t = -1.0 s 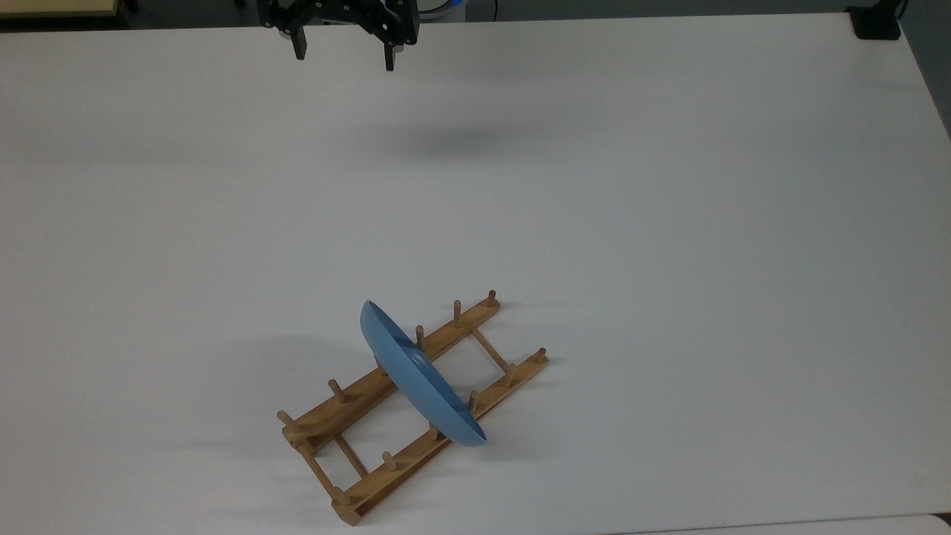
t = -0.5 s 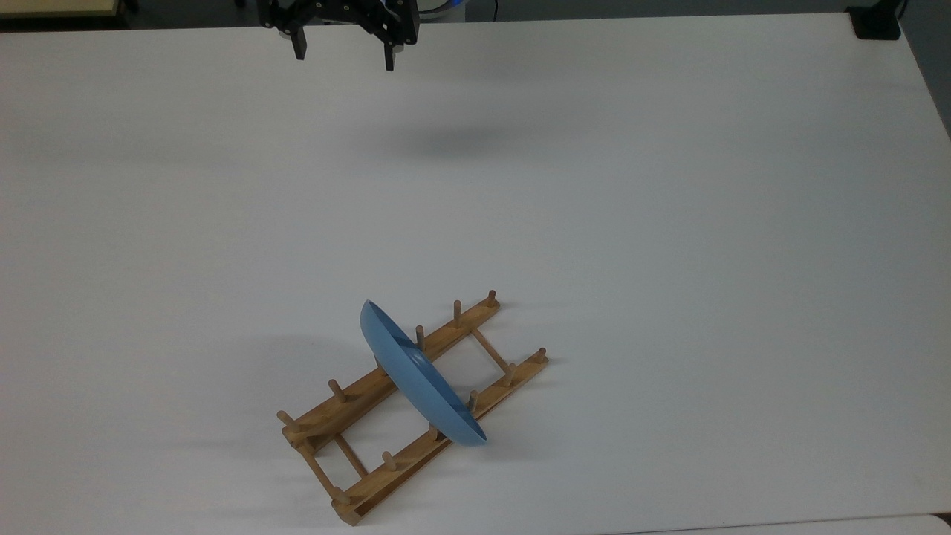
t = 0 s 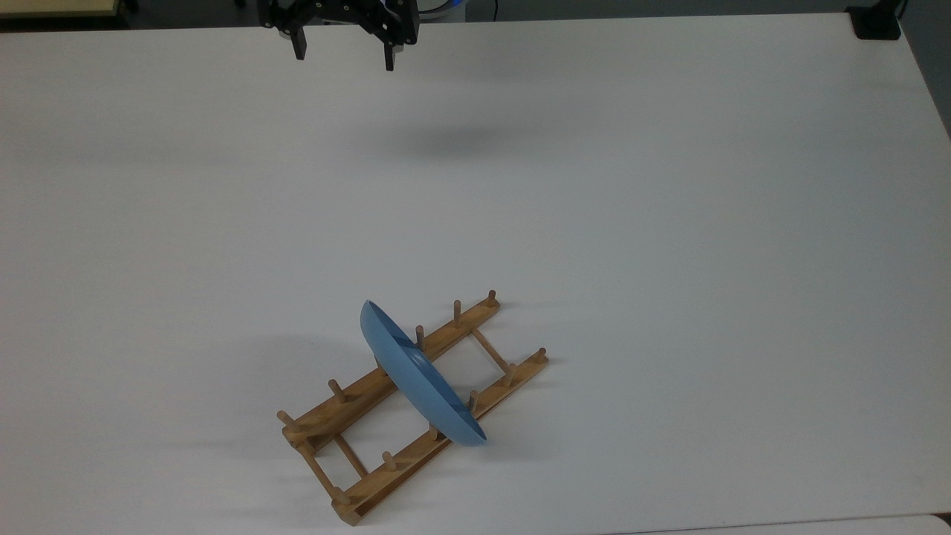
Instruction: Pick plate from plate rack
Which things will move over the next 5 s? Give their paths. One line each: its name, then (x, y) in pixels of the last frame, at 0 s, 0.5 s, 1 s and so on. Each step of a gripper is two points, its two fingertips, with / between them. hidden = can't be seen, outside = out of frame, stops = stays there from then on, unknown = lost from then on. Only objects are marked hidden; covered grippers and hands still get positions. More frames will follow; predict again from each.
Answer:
blue plate: (423, 373) (423, 373) (423, 373) (423, 373) (423, 373) (423, 373) (423, 373) (422, 379) (417, 371) (426, 346) (464, 328)
gripper: (306, 56)/(387, 66) (302, 56)/(383, 65) (303, 85)/(386, 93) (316, 178)/(405, 186) (341, 275)/(399, 287) (334, 308)/(382, 321) (339, 314)/(376, 324) (356, 319)/(369, 322) (342, 312)/(347, 314) (329, 283)/(333, 284) (366, 277)/(371, 278)

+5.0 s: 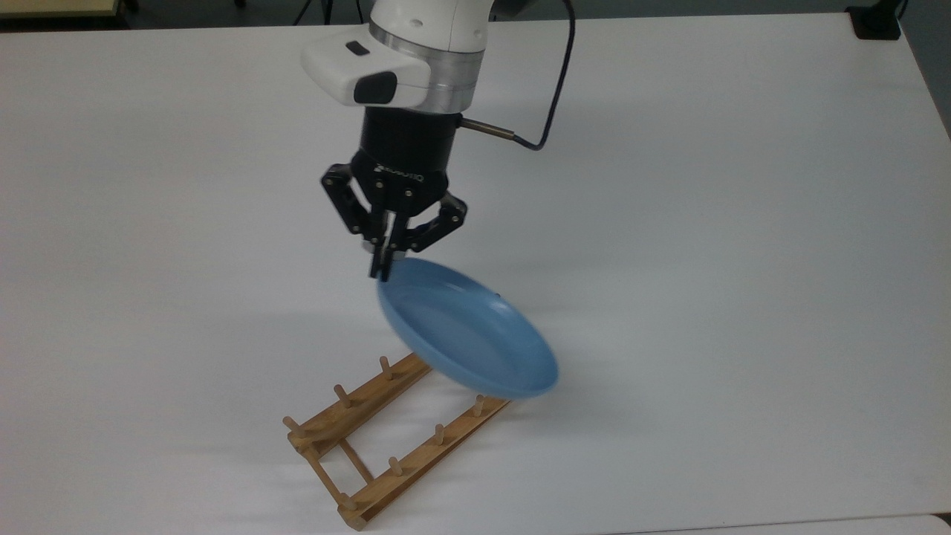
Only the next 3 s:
blue plate: (468, 327) (523, 231) (482, 141) (452, 143) stops
gripper: (374, 275)/(378, 276) (444, 216)/(448, 216) (431, 177)/(433, 175) (415, 188)/(417, 186) (403, 204)/(427, 178) (374, 158)/(445, 145) (372, 88)/(450, 100)

